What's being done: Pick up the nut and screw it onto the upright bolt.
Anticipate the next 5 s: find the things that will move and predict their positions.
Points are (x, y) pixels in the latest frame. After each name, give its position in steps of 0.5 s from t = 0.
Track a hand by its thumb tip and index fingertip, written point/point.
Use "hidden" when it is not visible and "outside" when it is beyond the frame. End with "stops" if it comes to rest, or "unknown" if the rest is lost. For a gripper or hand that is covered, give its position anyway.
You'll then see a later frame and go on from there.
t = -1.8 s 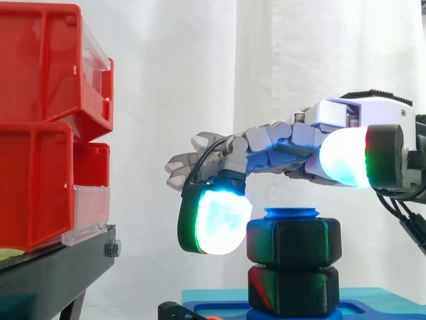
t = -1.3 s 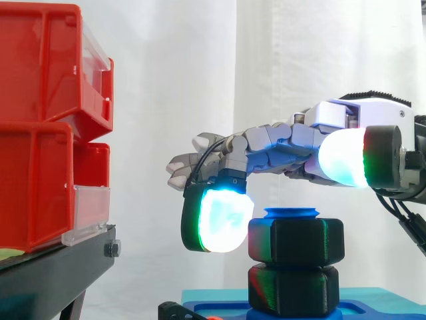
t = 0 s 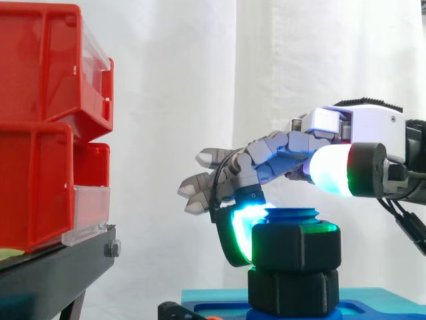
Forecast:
five-fingered robot hand: (311, 168)/(258, 261) (311, 167)/(269, 259) (308, 142)/(196, 201) (315, 153)/(198, 223) (314, 166)/(222, 243) (313, 180)/(246, 262) (315, 169)/(233, 248) (317, 159)/(220, 234) (318, 148)/(206, 219) (322, 158)/(208, 234) (327, 168)/(210, 248)

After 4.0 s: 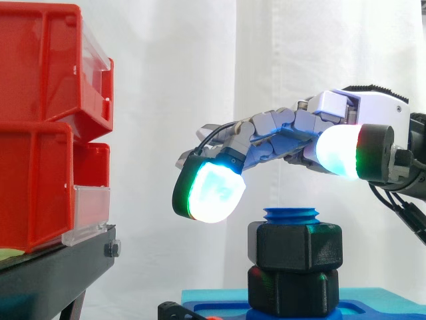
five-fingered robot hand: (318, 148)/(206, 219) (322, 158)/(208, 234) (327, 168)/(210, 248) (329, 176)/(213, 260) (322, 179)/(222, 261) (316, 181)/(236, 260) (313, 179)/(249, 260) (315, 171)/(247, 254) (326, 158)/(205, 225) (340, 147)/(201, 211) (332, 160)/(207, 232)

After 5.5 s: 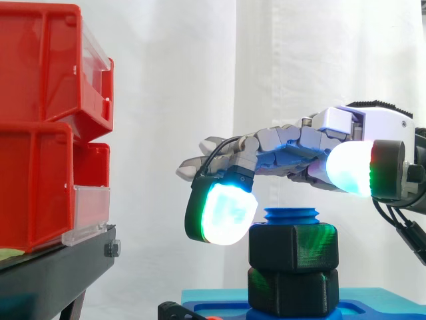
five-fingered robot hand: (328, 166)/(221, 241) (325, 163)/(238, 246) (322, 159)/(254, 250) (321, 150)/(254, 244) (325, 136)/(217, 218) (330, 149)/(210, 235) (331, 161)/(227, 254) (331, 170)/(247, 266) (327, 170)/(254, 262) (324, 171)/(218, 246) (328, 153)/(202, 243)

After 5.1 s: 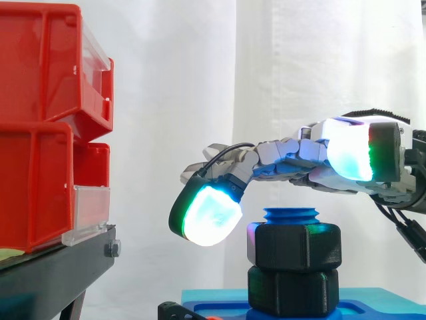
five-fingered robot hand: (329, 148)/(200, 243) (325, 148)/(209, 254) (326, 157)/(221, 259) (324, 170)/(233, 260) (321, 178)/(248, 263) (319, 181)/(247, 268) (325, 167)/(213, 251) (333, 165)/(214, 263) (332, 168)/(222, 266) (329, 172)/(231, 265) (328, 174)/(234, 265)

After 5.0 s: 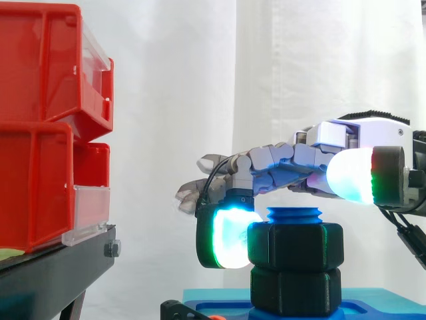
five-fingered robot hand: (328, 174)/(234, 265) (327, 179)/(235, 267) (328, 181)/(235, 265) (330, 180)/(229, 265) (332, 180)/(224, 264) (334, 179)/(218, 264) (342, 195)/(223, 277) (349, 211)/(228, 290) (349, 217)/(235, 291) stops

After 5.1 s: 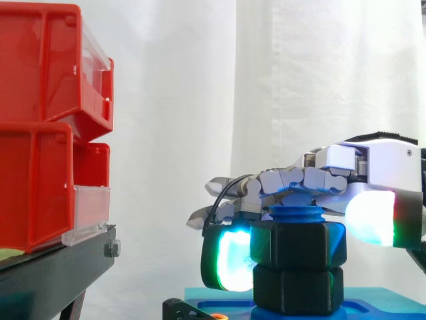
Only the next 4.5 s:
five-fingered robot hand: (347, 216)/(237, 289) (345, 208)/(239, 282) (340, 194)/(227, 265) (331, 167)/(195, 233) (370, 99)/(234, 171) (425, 57)/(311, 134) (425, 39)/(343, 90) (425, 107)/(349, 147) (425, 125)/(357, 156) (425, 129)/(361, 157)

